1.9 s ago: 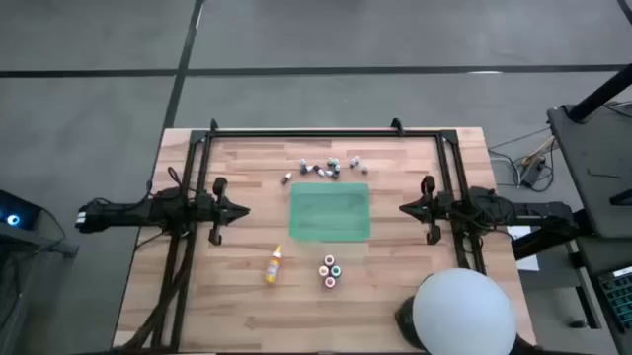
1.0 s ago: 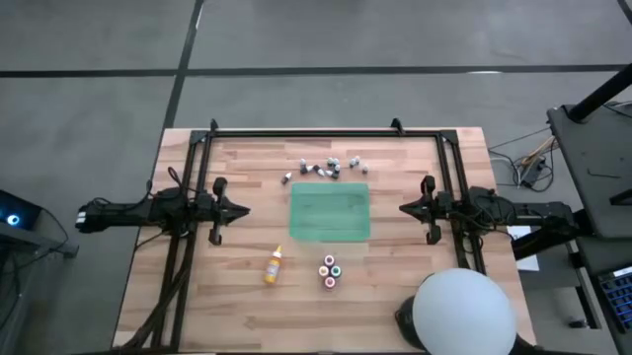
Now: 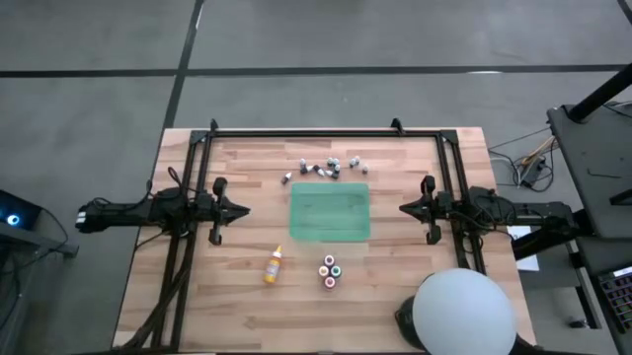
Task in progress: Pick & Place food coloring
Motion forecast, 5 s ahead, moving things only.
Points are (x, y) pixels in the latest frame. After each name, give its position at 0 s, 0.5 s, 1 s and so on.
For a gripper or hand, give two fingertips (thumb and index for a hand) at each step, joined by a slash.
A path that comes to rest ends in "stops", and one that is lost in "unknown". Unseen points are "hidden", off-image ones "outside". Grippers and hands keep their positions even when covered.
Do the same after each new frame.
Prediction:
robot's left gripper: (252, 213)/(252, 213) (252, 213)/(252, 213) (252, 213)/(252, 213) (251, 211)/(251, 211) (242, 199)/(242, 199) (234, 192)/(234, 192) (226, 182)/(226, 182) (232, 176)/(232, 176) (243, 168)/(243, 168) (246, 161)/(246, 161) (248, 162)/(248, 162)
robot's right gripper: (400, 208)/(400, 208) (400, 208)/(400, 208) (400, 208)/(400, 207) (402, 205)/(402, 205) (411, 197)/(411, 197) (436, 184)/(436, 184) (450, 179)/(450, 179) (453, 169)/(453, 169) (430, 155)/(430, 155) (394, 148)/(394, 148) (367, 153)/(367, 153)

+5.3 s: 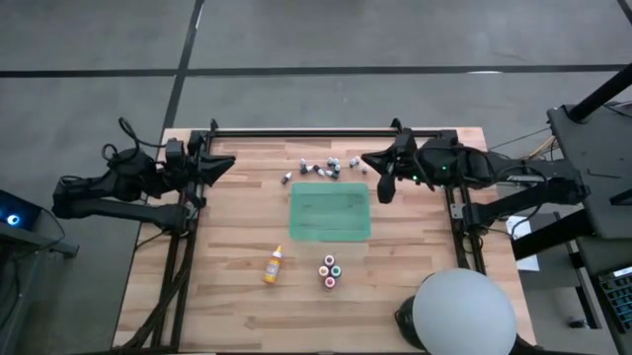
robot's right gripper: (362, 157)/(362, 157) (376, 158)/(376, 157) (377, 163)/(377, 163) (400, 162)/(400, 162) (425, 157)/(425, 157) (448, 153)/(448, 153) (460, 156)/(460, 155) stops

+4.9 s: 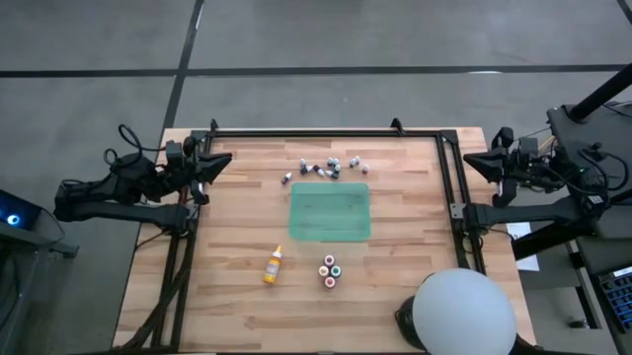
robot's left gripper: (244, 159)/(244, 159) (244, 159)/(244, 159) (244, 154)/(245, 156) (248, 151)/(255, 164) (264, 158)/(270, 174) (272, 154)/(279, 171) (275, 156)/(282, 173) (272, 152)/(280, 168) (265, 138)/(275, 154) (276, 132)/(286, 147) (288, 124)/(298, 137)

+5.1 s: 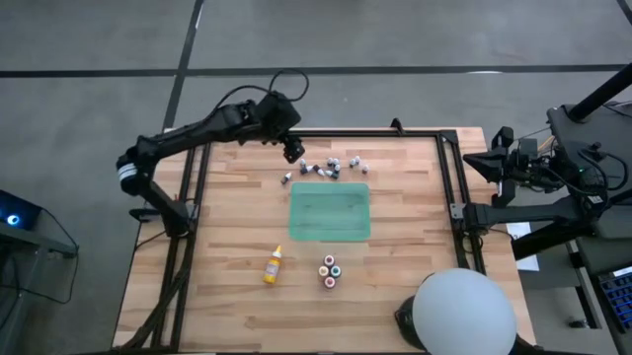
human hand: outside outside (274, 349)/(279, 339) (279, 346)/(283, 336) (290, 340)/(292, 331) (303, 335)/(303, 328) (310, 332)/(308, 326) (312, 331)/(309, 324) stops
robot's left gripper: (291, 126)/(300, 139) (289, 130)/(295, 145) (291, 135)/(294, 150) (292, 138)/(292, 153) (298, 140)/(300, 154) (302, 144)/(305, 157) (301, 151)/(304, 163) stops

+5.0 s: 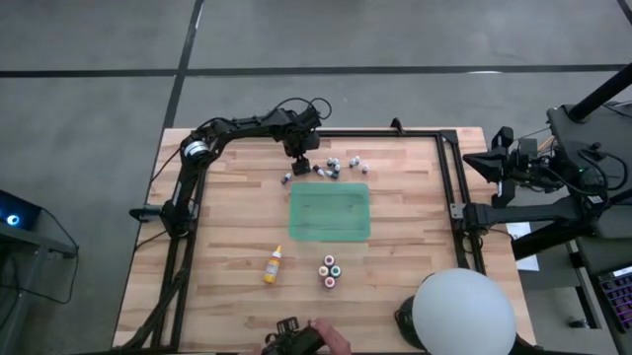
human hand: (315, 329)/(310, 321) (315, 329)/(310, 320) (315, 329)/(310, 320) (315, 329)/(310, 320) (317, 329)/(311, 320) (322, 334)/(316, 325) (327, 341)/(322, 333) outside outside outside outside
robot's left gripper: (299, 154)/(302, 166) (301, 153)/(304, 165) (301, 154)/(304, 163) (302, 157)/(303, 161) (301, 158)/(302, 160) (301, 149)/(301, 151) (310, 159)/(311, 161) (308, 167)/(309, 169) (299, 181)/(300, 183) (298, 186)/(299, 188) (300, 190)/(301, 192)

